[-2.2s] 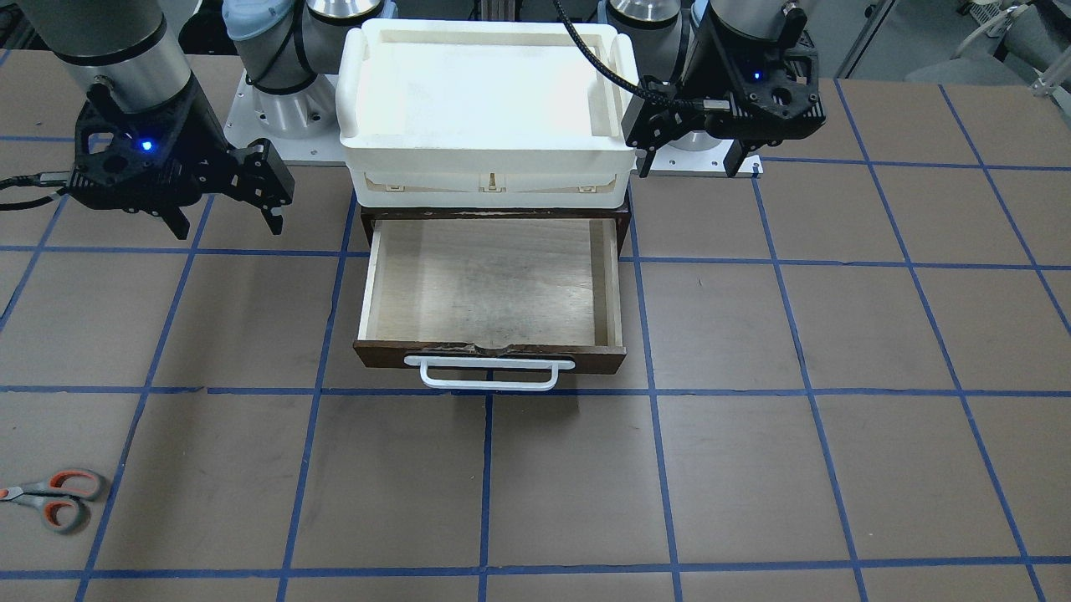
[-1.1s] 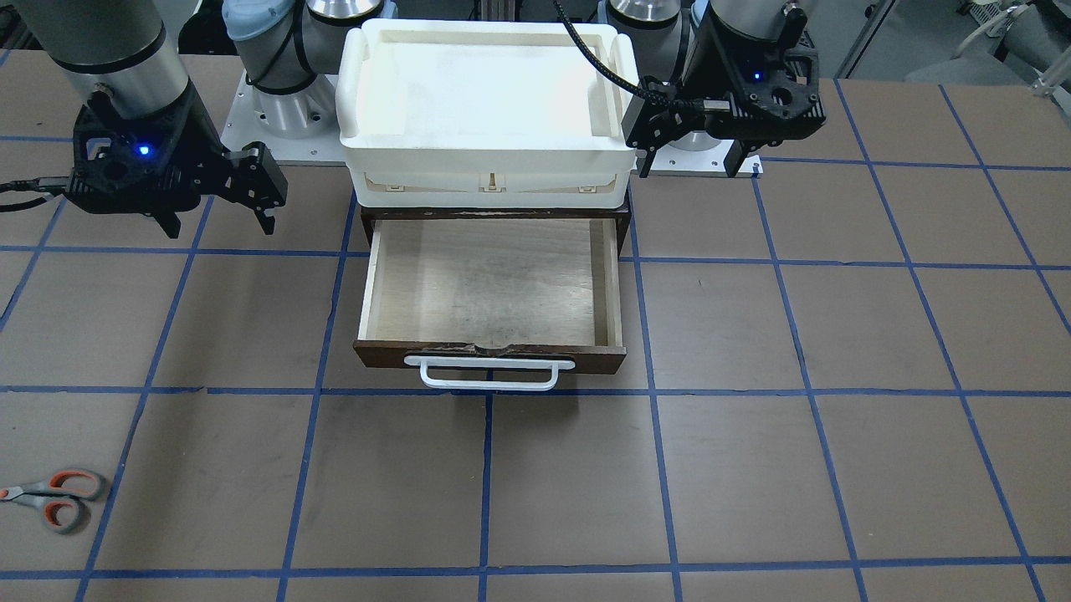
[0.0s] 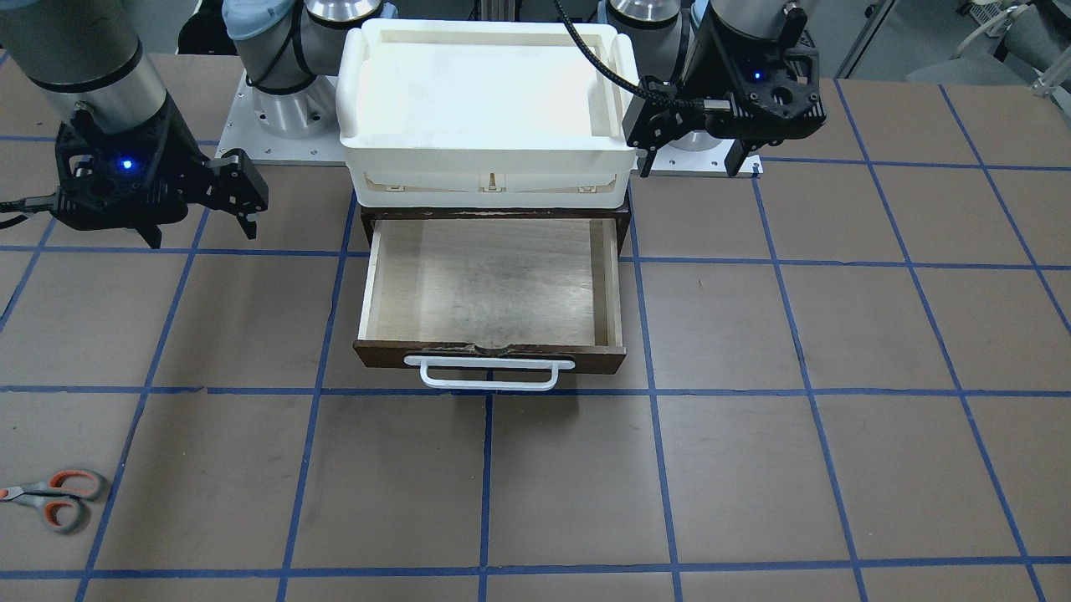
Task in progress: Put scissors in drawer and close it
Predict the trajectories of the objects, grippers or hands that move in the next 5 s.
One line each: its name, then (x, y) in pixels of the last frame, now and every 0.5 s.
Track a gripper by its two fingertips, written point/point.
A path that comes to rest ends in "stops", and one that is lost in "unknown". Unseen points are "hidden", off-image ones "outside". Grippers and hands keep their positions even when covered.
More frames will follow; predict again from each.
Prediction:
robot's right gripper: (250, 233)/(163, 242) (188, 235)/(101, 263) (93, 287)/(8, 334) (12, 358)/outside outside outside (24, 429)/outside (20, 453)/outside (22, 461)/outside (38, 460)/(12, 521) (47, 455)/(24, 513)

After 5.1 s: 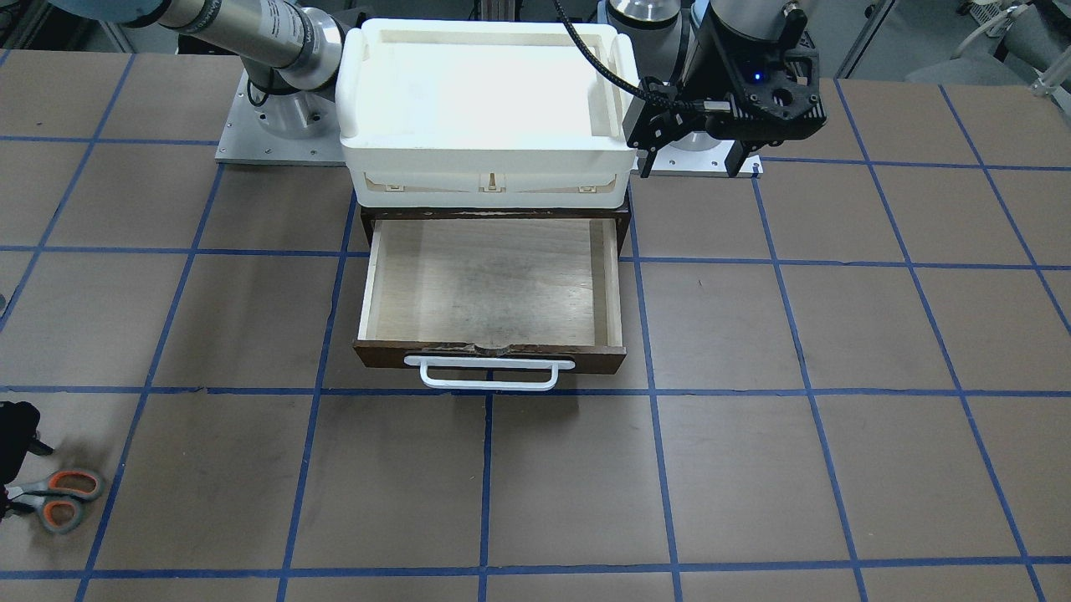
scissors with orange and grey handles: (20, 497) (27, 490) (33, 483) (38, 478) (38, 478) (38, 478) (40, 474) (42, 469) (36, 467) (26, 459) (60, 433)
robot's right gripper: (47, 455)/(26, 511) (44, 467)/(36, 493) (21, 477)/(20, 480) (30, 468)/(23, 490) (42, 445)/(28, 508) (50, 444)/(39, 506) (53, 441)/(42, 502) (55, 448)/(46, 496) (50, 458)/(46, 482) (22, 458)/(17, 483) (27, 434)/(21, 461)

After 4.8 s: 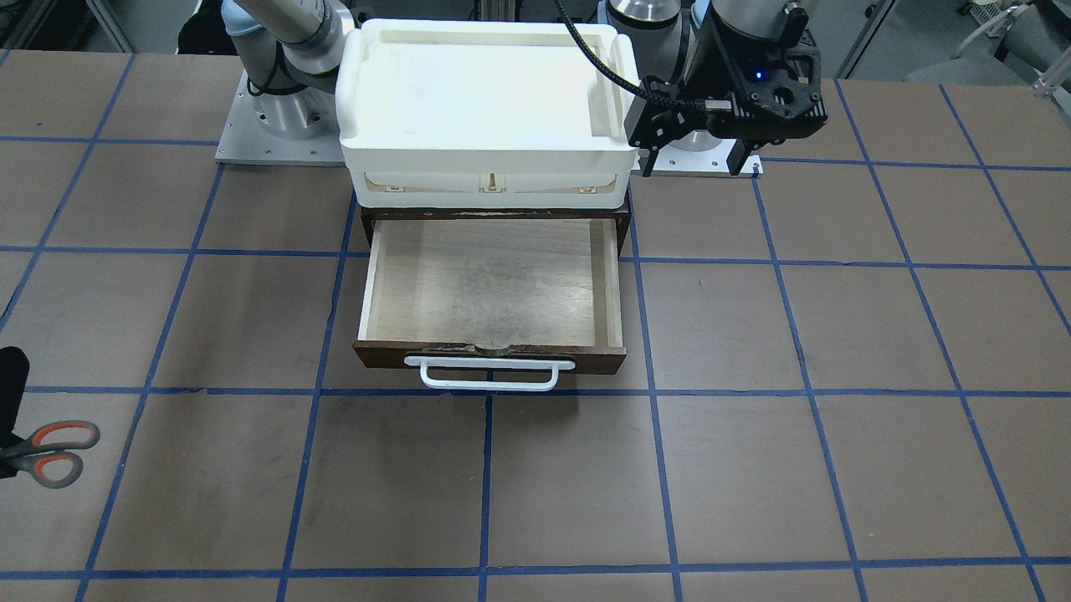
scissors with orange and grey handles: (18, 451) (147, 394) (276, 337) (413, 306) (477, 294) (506, 296) (510, 308) (514, 319) stops
robot's left gripper: (729, 165)/(647, 168) (729, 165)/(647, 168) (729, 165)/(647, 168) (729, 165)/(647, 168) (729, 165)/(647, 168) (729, 164)/(647, 167) (729, 164)/(647, 168) (728, 165)/(647, 168) (720, 222)/(637, 227) (651, 314)/(569, 323) (582, 396)/(502, 404)
robot's right gripper: (15, 449)/(8, 474) (99, 387)/(94, 414) (273, 325)/(268, 351) (413, 290)/(411, 314) (485, 276)/(485, 298) (509, 278)/(509, 299) (510, 272)/(509, 310) (449, 266)/(404, 321) (333, 267)/(245, 287) (301, 247)/(211, 249) (297, 263)/(208, 258)

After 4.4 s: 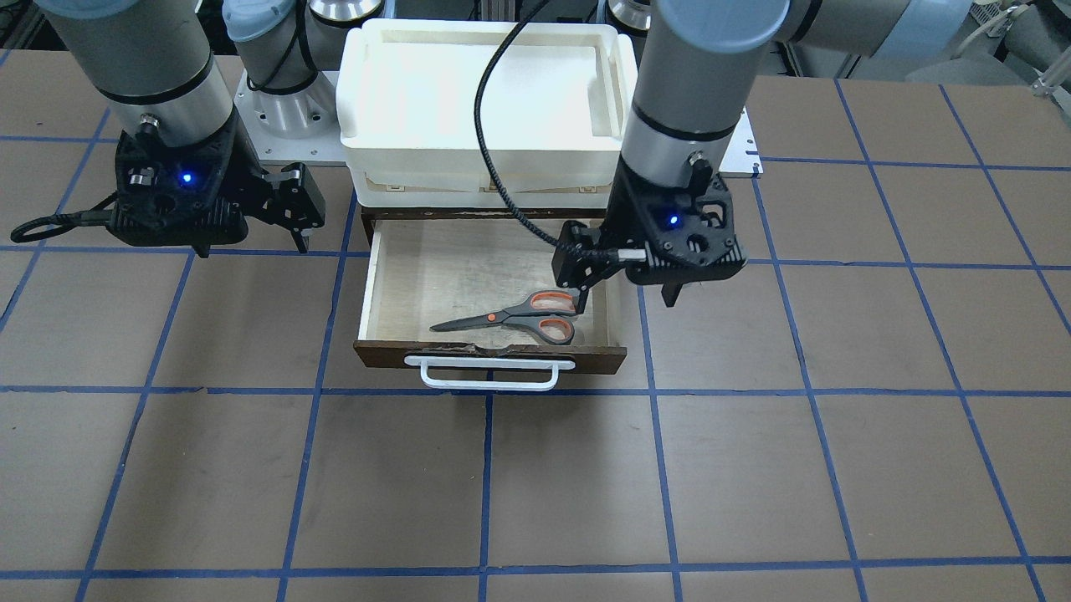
scissors with orange and grey handles: (514, 319) (514, 319) (514, 319) (514, 319) (514, 306) (514, 296) hidden hidden hidden hidden hidden
wooden drawer with white handle: (490, 298) (490, 298) (490, 298) (490, 298) (492, 287) (494, 275) (494, 262) (495, 249) (495, 239) stops
robot's left gripper: (662, 301)/(580, 309) (589, 385)/(509, 394) (556, 429)/(483, 432) (539, 423)/(470, 423) (536, 389)/(468, 388) (539, 360)/(472, 358) (539, 325)/(474, 323) (540, 297)/(478, 295) (544, 271)/(482, 273) (546, 260)/(485, 264) (543, 292)/(478, 298)

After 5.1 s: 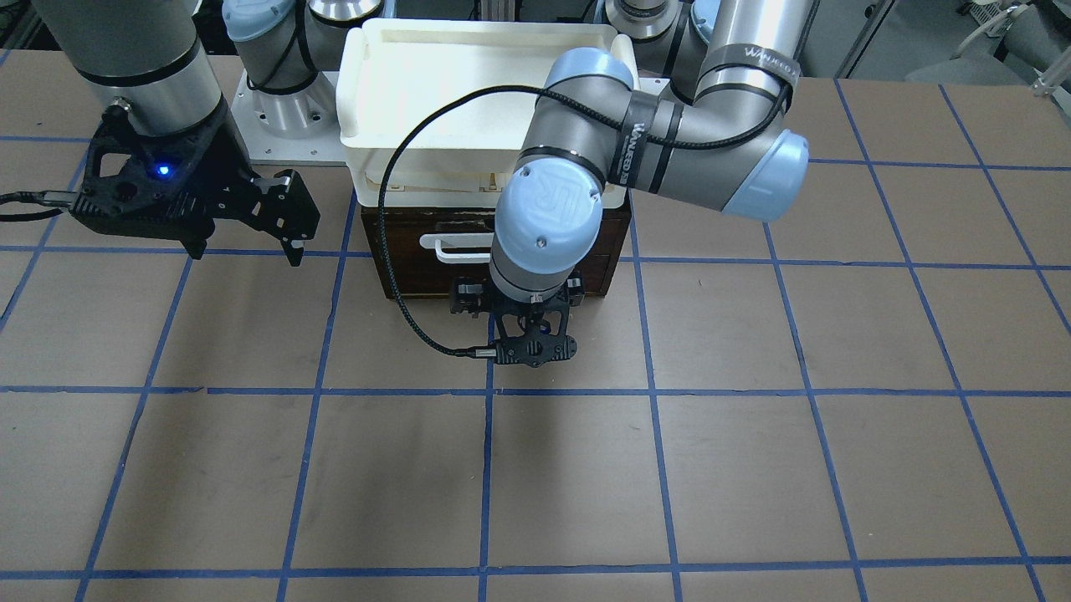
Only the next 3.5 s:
robot's left gripper: (548, 298)/(481, 304) (617, 260)/(536, 261) (712, 199)/(626, 199) (729, 191)/(644, 194) (734, 188)/(648, 191) stops
robot's right gripper: (294, 258)/(205, 252) (292, 253)/(202, 247) (293, 246)/(203, 240) (293, 246)/(203, 240) (294, 246)/(205, 240) (295, 229)/(206, 224) stops

